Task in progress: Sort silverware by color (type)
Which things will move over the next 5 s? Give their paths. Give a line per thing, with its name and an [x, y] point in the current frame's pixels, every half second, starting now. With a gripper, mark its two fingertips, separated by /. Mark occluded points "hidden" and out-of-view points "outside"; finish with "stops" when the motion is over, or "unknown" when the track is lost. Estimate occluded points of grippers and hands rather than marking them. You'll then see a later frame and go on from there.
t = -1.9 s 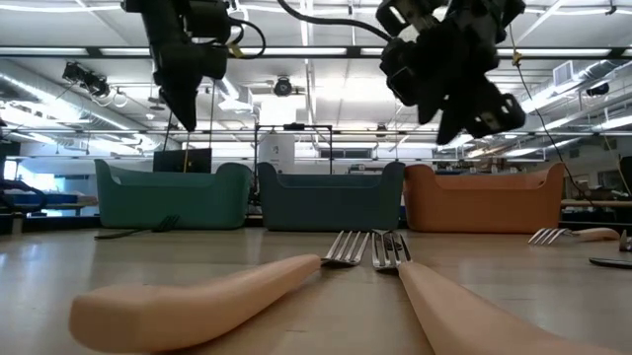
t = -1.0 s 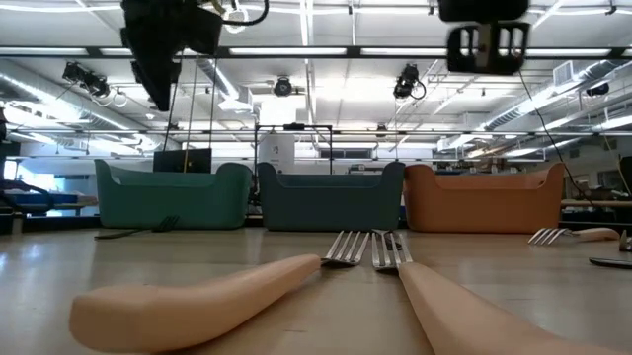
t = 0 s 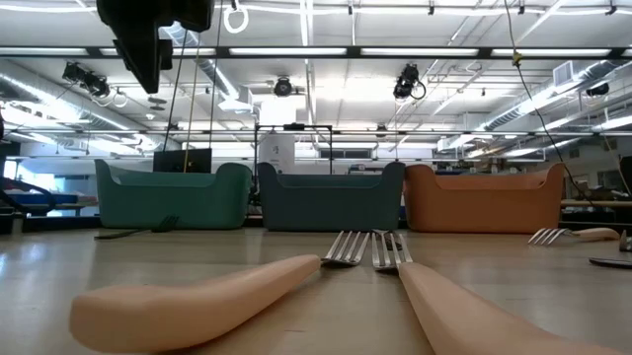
peach-handled fork: [462, 309] [462, 309] [462, 309] [462, 309] [454, 309] [449, 310] [476, 308] [515, 293] [534, 262] [533, 198] [529, 116]
robot's left gripper: [152, 92]/[149, 81] [150, 93]/[146, 82] [153, 92]/[149, 81] [159, 90]/[154, 79] [162, 89]/[158, 78] [163, 89]/[158, 78] [163, 89]/[158, 78] [163, 89]/[158, 78] [164, 90]/[159, 79] [168, 88]/[164, 77] [172, 87]/[169, 75]
robot's right gripper: outside outside [387, 113]/[444, 150] [402, 223]/[456, 247] [417, 265]/[466, 280] [419, 253]/[467, 268] [405, 261]/[453, 277] [500, 290]/[534, 294] [526, 296]/[532, 297] [491, 195]/[493, 196] [468, 134]/[468, 134]

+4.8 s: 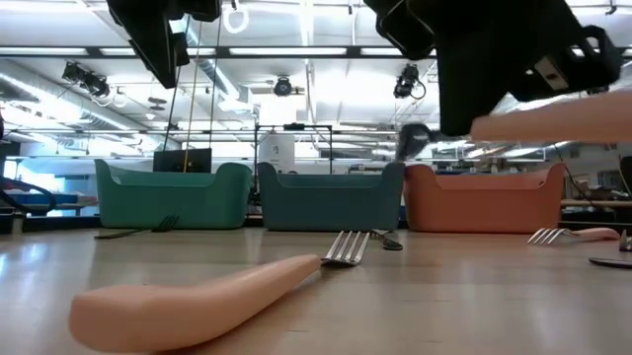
peach-handled fork: [536, 124] [518, 102] [499, 81] [474, 63] [395, 77] [344, 118] [342, 153] hidden hidden hidden hidden
robot's left gripper: [170, 88]/[165, 76] [175, 85]/[172, 73] [216, 77]/[218, 64] [248, 91]/[253, 82] [279, 80]/[284, 73] [269, 89]/[274, 84] [267, 92]/[272, 87] stops
robot's right gripper: [462, 130]/[462, 130] [483, 124]/[483, 124] [466, 64]/[466, 64] [444, 58]/[444, 58] [374, 59]/[374, 59] [326, 95]/[326, 95] [328, 142]/[329, 142] [333, 137]/[336, 137] [371, 82]/[374, 82] [416, 85]/[421, 86] [432, 98]/[438, 102]

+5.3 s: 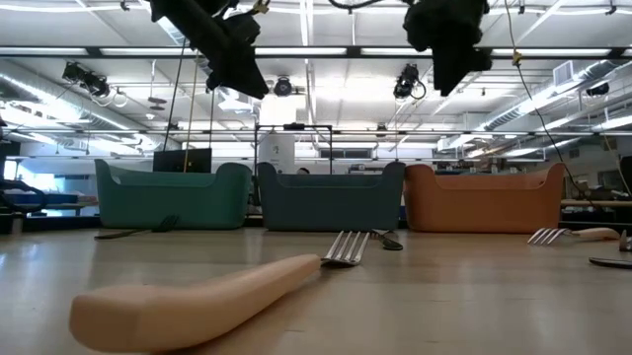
black metal fork: [612, 263] [612, 263] [612, 263] [612, 263] [612, 263] [612, 263] [613, 264] [613, 265] hidden [489, 100] [455, 118]
robot's left gripper: [262, 97]/[266, 93] [262, 98]/[266, 93] [261, 99]/[266, 93] [262, 91]/[267, 83] [265, 74]/[270, 63] [262, 63]/[267, 50] [262, 63]/[266, 49] [232, 84]/[236, 73] [235, 89]/[239, 80] [259, 94]/[264, 87] [270, 88]/[275, 84]
robot's right gripper: [439, 88]/[446, 94] [513, 36]/[517, 48] outside outside outside outside outside outside [560, 100]/[560, 101] [487, 104]/[488, 104] [460, 123]/[460, 123]

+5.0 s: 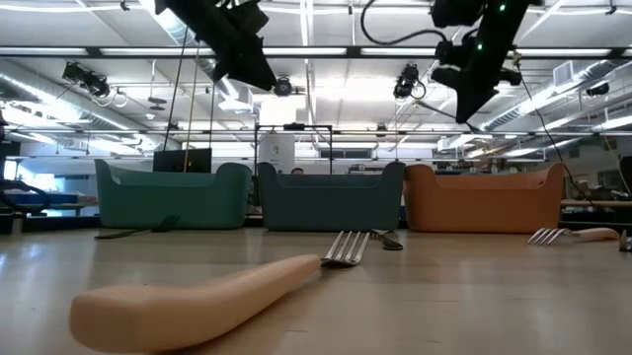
black metal fork: [455, 118] [467, 150] [472, 168] hidden hidden hidden hidden hidden hidden hidden hidden
robot's left gripper: [270, 88]/[275, 84] [263, 94]/[269, 89] [261, 95]/[268, 90] [261, 96]/[268, 91] [243, 112]/[251, 107] [224, 121]/[233, 117] [194, 134]/[204, 132] [165, 164]/[178, 163] [145, 190]/[159, 189] [111, 178]/[128, 170] outside
robot's right gripper: [460, 123]/[460, 123] [465, 154]/[466, 154] [471, 178]/[471, 176] [471, 171]/[472, 169] [473, 152]/[475, 150] [474, 146]/[476, 144] [473, 146]/[476, 144] [471, 145]/[474, 143] [462, 144]/[464, 143] stops

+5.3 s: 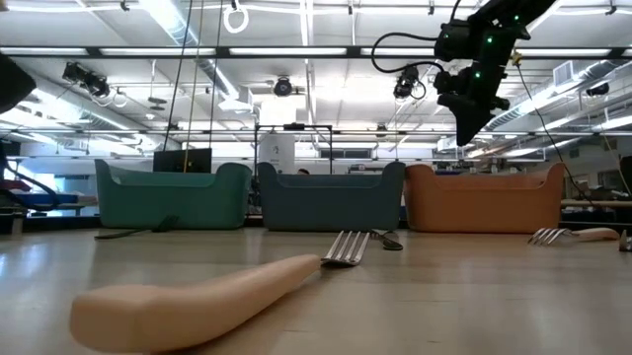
silver metal fork: hidden hidden hidden hidden [126, 197] [263, 170] [332, 139] [334, 129] [334, 121] [334, 118] [334, 115]
robot's left gripper: outside outside outside outside [95, 201]/[100, 199] [301, 161]/[306, 157] [326, 135]/[330, 131] [332, 119]/[334, 115] [334, 117]/[336, 113] [331, 119]/[334, 116] [335, 109]/[339, 99]
robot's right gripper: [457, 144]/[461, 144] [459, 145]/[463, 145] [458, 146]/[463, 146] [460, 146]/[464, 146] [457, 146]/[461, 147] [437, 122]/[439, 127] [394, 98]/[395, 104] [342, 79]/[346, 91] [328, 94]/[333, 105] [330, 97]/[331, 99] [331, 88]/[332, 90]

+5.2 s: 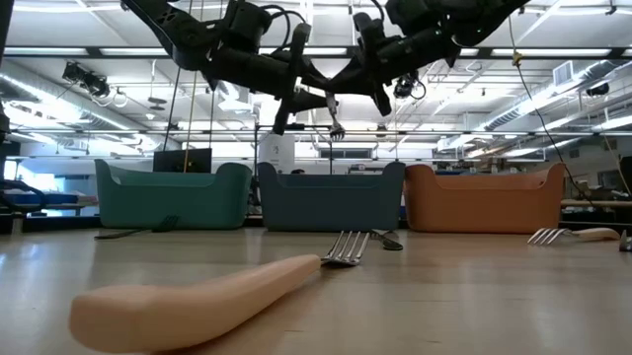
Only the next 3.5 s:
silver metal fork: [334, 114] [333, 112] [268, 111] [203, 134] hidden hidden hidden hidden
robot's left gripper: [338, 101]/[341, 91] [339, 99]/[340, 95] [293, 101]/[294, 98] [205, 121]/[206, 121] [194, 165]/[197, 165] [196, 150]/[201, 150] [159, 153]/[167, 152] [148, 175]/[159, 173]
robot's right gripper: [328, 86]/[329, 88] [327, 84]/[330, 91] [343, 55]/[347, 66] [352, 63]/[356, 73] [352, 63]/[356, 73] [350, 51]/[354, 62] [349, 52]/[352, 62] [357, 72]/[361, 80]

